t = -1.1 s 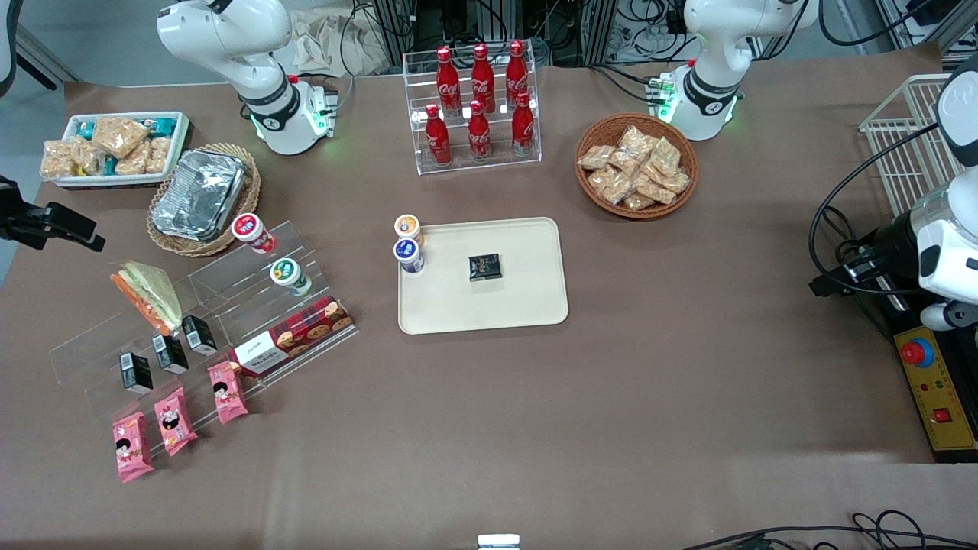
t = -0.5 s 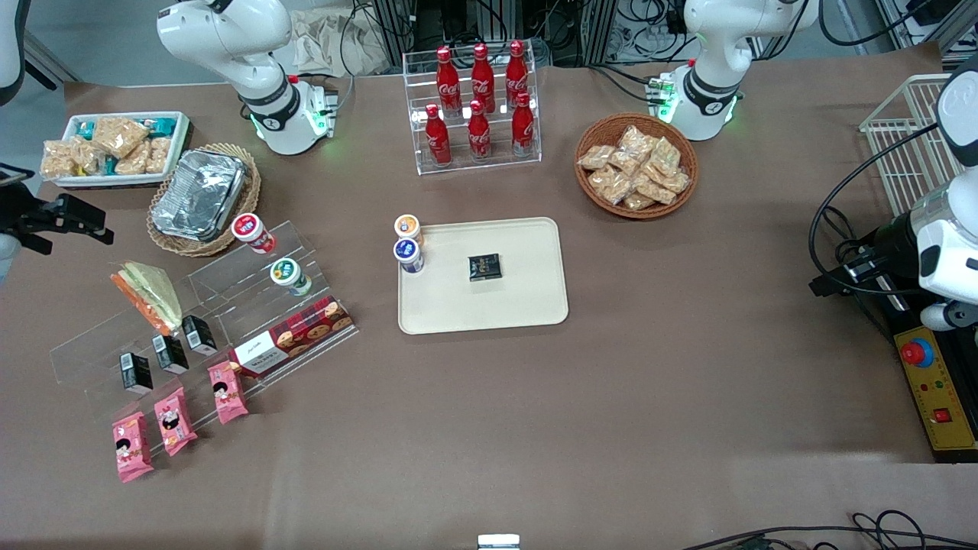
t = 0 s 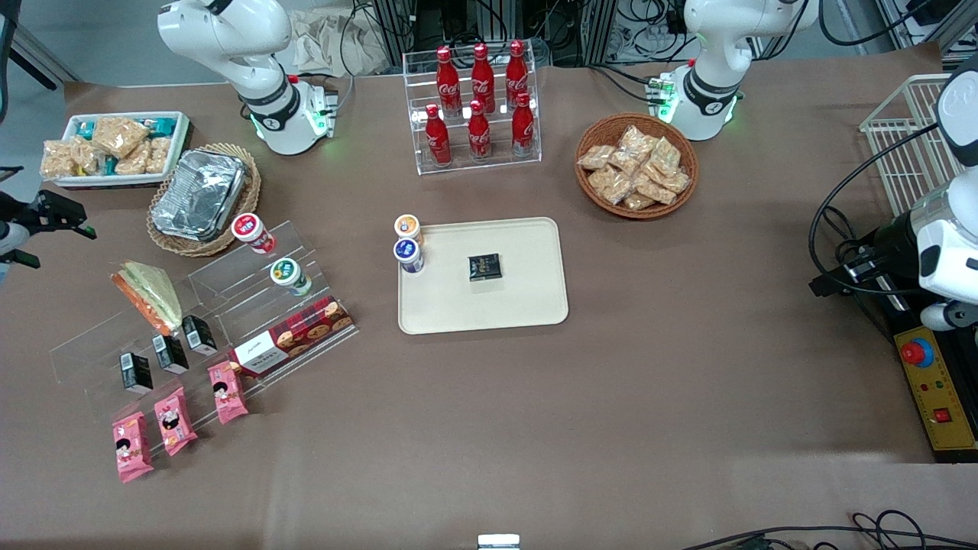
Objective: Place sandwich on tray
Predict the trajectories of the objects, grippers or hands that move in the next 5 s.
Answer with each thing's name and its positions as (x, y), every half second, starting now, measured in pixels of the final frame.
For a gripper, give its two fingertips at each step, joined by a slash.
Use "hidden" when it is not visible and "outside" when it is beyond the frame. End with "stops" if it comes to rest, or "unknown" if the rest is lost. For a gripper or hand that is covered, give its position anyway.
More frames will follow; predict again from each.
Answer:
wrapped triangular sandwich: (148, 295) (148, 295) (150, 295) (152, 300) (132, 309) (159, 304) (218, 292) (291, 286) (352, 294) (395, 297) (434, 298)
gripper: (42, 262)/(93, 235) (96, 275)/(138, 247) (125, 282)/(163, 254) (140, 289)/(159, 275) (121, 300)/(138, 289) (120, 285)/(132, 278) (202, 269)/(214, 265) (289, 263)/(301, 262) (355, 272)/(366, 275) (426, 282)/(434, 288) (464, 294)/(470, 300)

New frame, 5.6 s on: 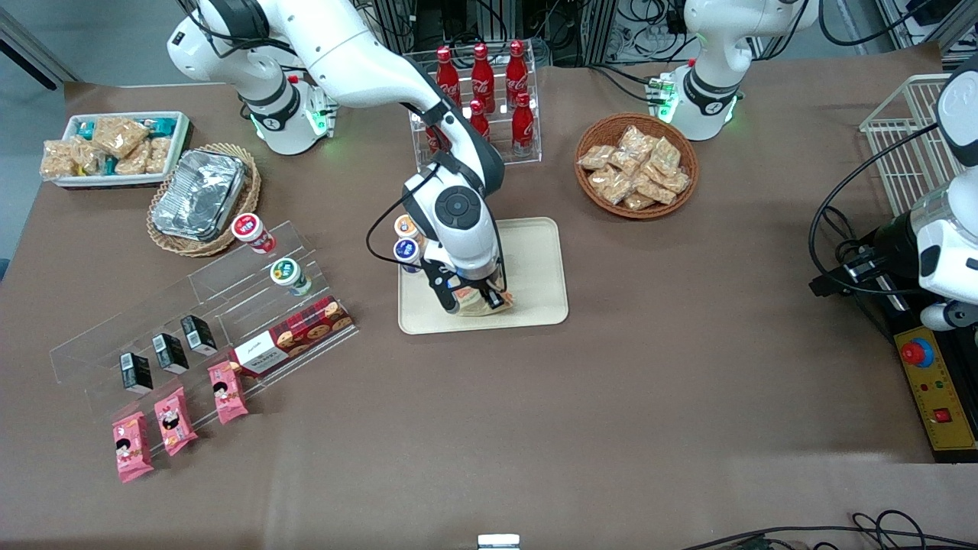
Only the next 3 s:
gripper: (487, 294)/(491, 301) (485, 287)/(496, 307) (477, 287)/(496, 319) (392, 297)/(427, 324) (261, 329)/(311, 340) (150, 330)/(205, 330) (46, 302)/(104, 300)

